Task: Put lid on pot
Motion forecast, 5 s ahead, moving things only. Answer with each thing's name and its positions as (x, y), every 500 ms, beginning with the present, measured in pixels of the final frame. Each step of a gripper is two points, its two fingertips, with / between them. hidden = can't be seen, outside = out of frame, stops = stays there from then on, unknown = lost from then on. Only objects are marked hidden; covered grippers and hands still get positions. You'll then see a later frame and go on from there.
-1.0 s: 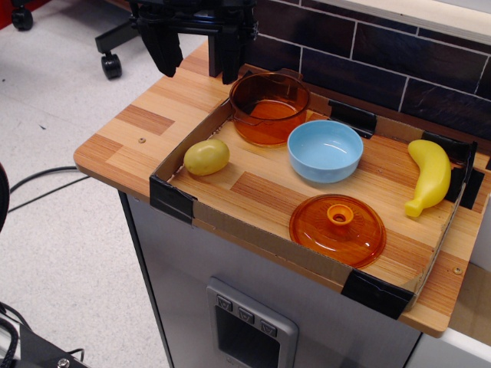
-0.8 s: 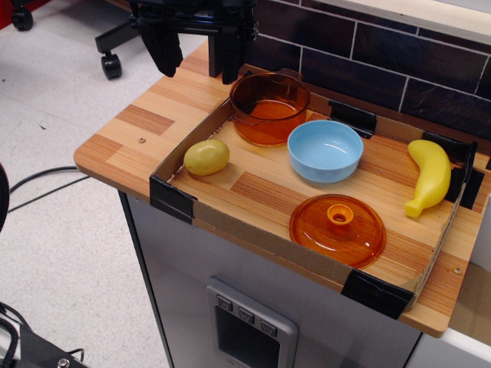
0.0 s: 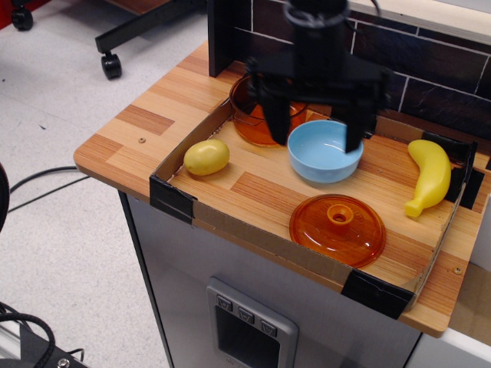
orange transparent lid: (338, 230) (338, 230) (338, 230) (338, 230) (338, 230) (339, 229) (352, 215) (335, 152) (282, 88) (273, 97) (267, 95)
black robot gripper: (281, 143)/(352, 151) (320, 203)/(389, 212) (326, 233)/(393, 246) (314, 225)/(378, 236) (310, 225)/(372, 237) (321, 224)/(359, 230) (337, 207)/(371, 210) (318, 142)/(354, 144) (266, 78)/(299, 75) (259, 89)/(290, 87) (252, 87)/(283, 85)

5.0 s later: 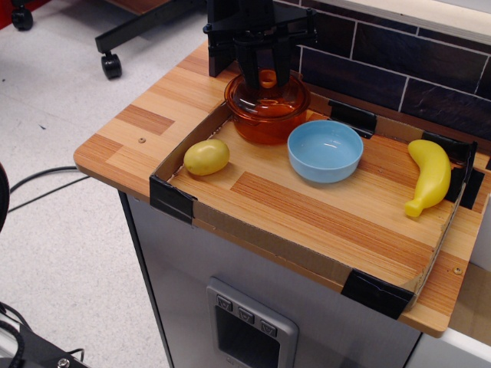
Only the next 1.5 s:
black robot gripper: (252, 87)/(283, 85) (250, 85)/(279, 83) (252, 83)/(282, 81) (260, 79)/(290, 77)

